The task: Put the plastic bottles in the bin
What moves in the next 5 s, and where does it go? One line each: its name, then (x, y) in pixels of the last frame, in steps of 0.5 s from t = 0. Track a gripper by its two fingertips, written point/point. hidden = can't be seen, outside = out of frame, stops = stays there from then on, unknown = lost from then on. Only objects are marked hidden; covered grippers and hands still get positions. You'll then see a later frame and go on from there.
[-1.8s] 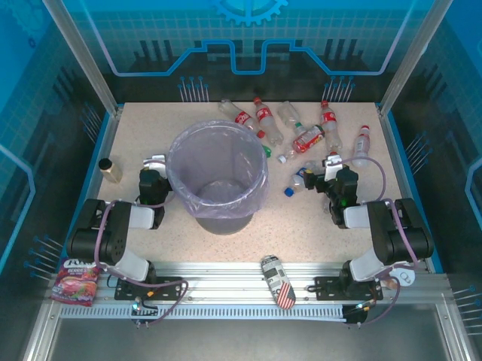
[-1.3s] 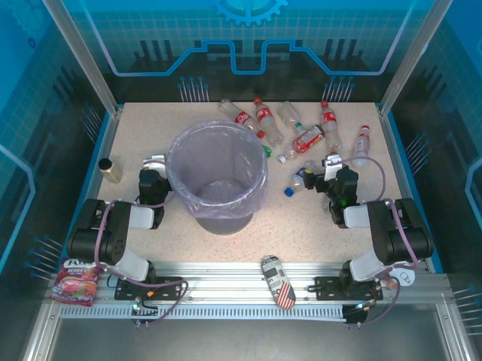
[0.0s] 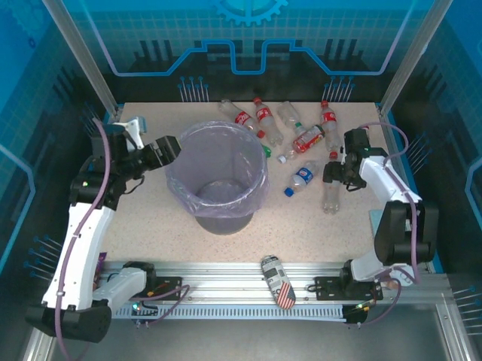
gray bin with plastic liner: (218, 177) (218, 177) (218, 177) (218, 176) (218, 175) (218, 176) (218, 178) (218, 178) (214, 174) (210, 170) (206, 168)
clear cola bottle with red label: (331, 185) (332, 184) (333, 183) (327, 160) (303, 124) (247, 133) (214, 162) (215, 169) (214, 175) (211, 181) (208, 180)
robot's left gripper: (157, 151)/(177, 144) (172, 159)/(187, 155) (172, 159)/(184, 157) (175, 155)/(183, 153) (179, 151)/(183, 150) (177, 151)/(186, 150) (175, 155)/(183, 154) (175, 155)/(181, 154) (175, 155)/(178, 154) (170, 150)/(173, 150) (158, 148)/(161, 148)
robot's right gripper: (329, 178)/(351, 182) (324, 176)/(344, 179) (323, 180)/(339, 183) (330, 163)/(344, 166) (293, 115)/(307, 112) (203, 139)/(213, 131) (202, 170)/(211, 161) (207, 179)/(217, 169) (205, 180)/(219, 168) (199, 152)/(215, 136) (282, 138)/(305, 137)

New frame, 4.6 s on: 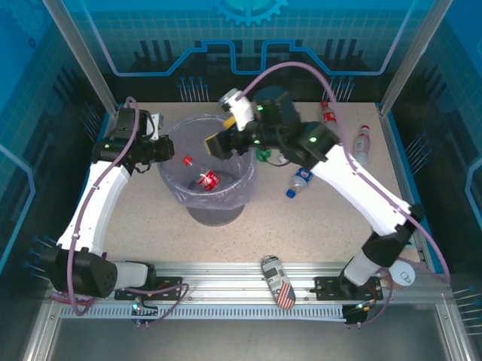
gray bin with plastic liner: (209, 169) (205, 167) (201, 166) (201, 166) (200, 166) (200, 166) (202, 164) (204, 162) stops
small bottle with blue label and cap: (302, 178) (302, 178) (302, 178) (302, 178) (303, 178) (305, 177) (300, 158) (293, 134) (231, 132) (208, 153) (207, 164)
robot's left gripper: (167, 149)/(170, 149) (158, 148)/(161, 148) (158, 147)/(161, 147) (158, 147)/(161, 146) (157, 147)/(161, 146) (158, 145)/(161, 145) (161, 144)/(164, 143) (164, 141)/(167, 140) (165, 140)/(168, 140) (169, 139)/(171, 139) (171, 138)/(174, 138)
robot's right gripper: (208, 142)/(225, 127) (292, 148)/(316, 150) (295, 169)/(319, 176) (293, 170)/(315, 178) (293, 173)/(311, 180) (298, 171)/(312, 176) (301, 170)/(313, 174) (299, 132)/(311, 134) (219, 121)/(230, 115) (196, 157)/(208, 150) (201, 170)/(213, 162)

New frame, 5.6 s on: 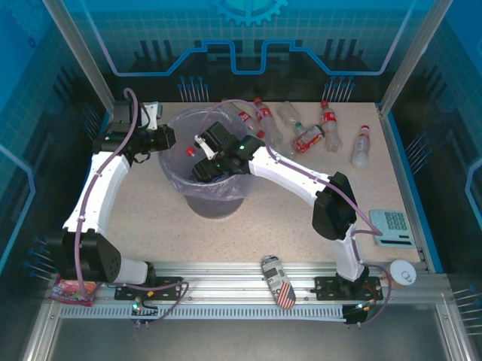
small bottle with blue label and cap: (209, 172) (209, 183) hidden hidden hidden hidden hidden hidden hidden hidden hidden
frosted white bottle with red cap: (361, 147) (361, 147) (361, 147) (361, 147) (361, 147) (361, 147) (362, 147) (364, 147) (366, 137) (326, 116) (251, 113)
robot's right gripper: (200, 175)/(218, 162) (196, 168)/(216, 153) (211, 139)/(236, 121) (320, 121)/(351, 119) (357, 138)/(384, 144) (353, 141)/(374, 147) (348, 148)/(367, 154) (352, 150)/(365, 155) (361, 136)/(373, 141) (310, 119)/(322, 120) (236, 119)/(246, 112)

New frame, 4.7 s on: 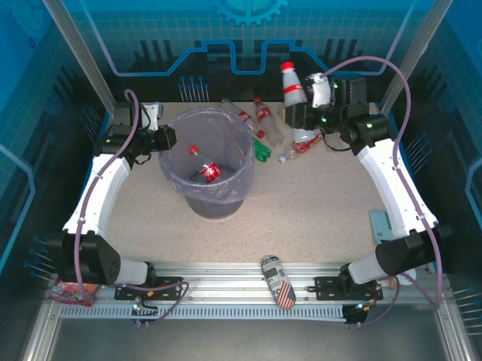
frosted white bottle with red cap: (298, 105) (219, 117) (205, 144) (204, 178) stops
robot's right gripper: (285, 113)/(297, 111) (211, 130)/(221, 122) (200, 156)/(210, 147) (206, 167)/(219, 155) (205, 166)/(218, 154) (210, 145)/(228, 127) (269, 118)/(293, 108) (308, 118)/(329, 119) (314, 117)/(335, 120) (317, 123)/(336, 126) (323, 123)/(337, 127)

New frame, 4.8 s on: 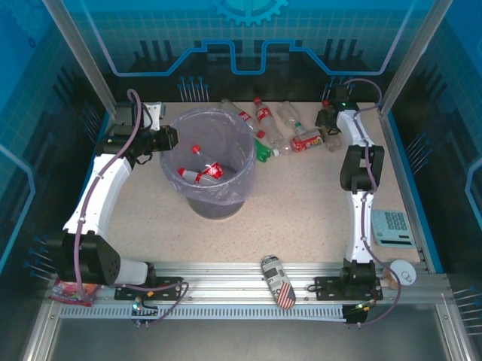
clear cola bottle with red label: (330, 127) (332, 132) (337, 120) (301, 101) (252, 99) (214, 109) (200, 127) (205, 143) (213, 167) stops
robot's right gripper: (321, 123)/(336, 127) (324, 128)/(337, 131) (332, 117)/(346, 120) (296, 98)/(310, 98) (244, 100)/(257, 93) (204, 112)/(215, 104) (192, 128)/(202, 120) (197, 149)/(208, 140) (198, 150)/(213, 139) (197, 144)/(213, 131) (204, 126)/(222, 110)

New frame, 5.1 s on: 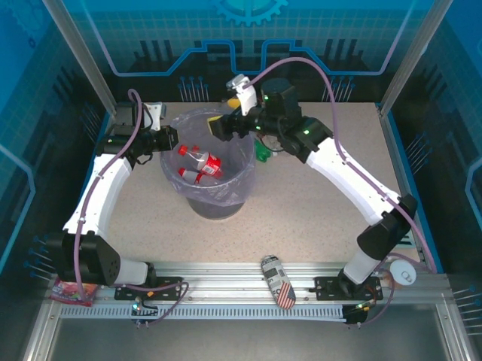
clear bottle with green neck band: hidden hidden hidden (292, 117) (293, 118) (294, 117) (294, 114) (295, 99) (278, 85) (229, 108) (210, 135)
robot's right gripper: (210, 122)/(229, 105) (272, 104)/(296, 97) (286, 109)/(310, 104) (282, 121)/(304, 115) (284, 124)/(304, 121) (285, 120)/(300, 118) (287, 120)/(300, 118) (291, 104)/(305, 102) (275, 90)/(290, 85) (226, 119)/(238, 106) (208, 148)/(219, 135)

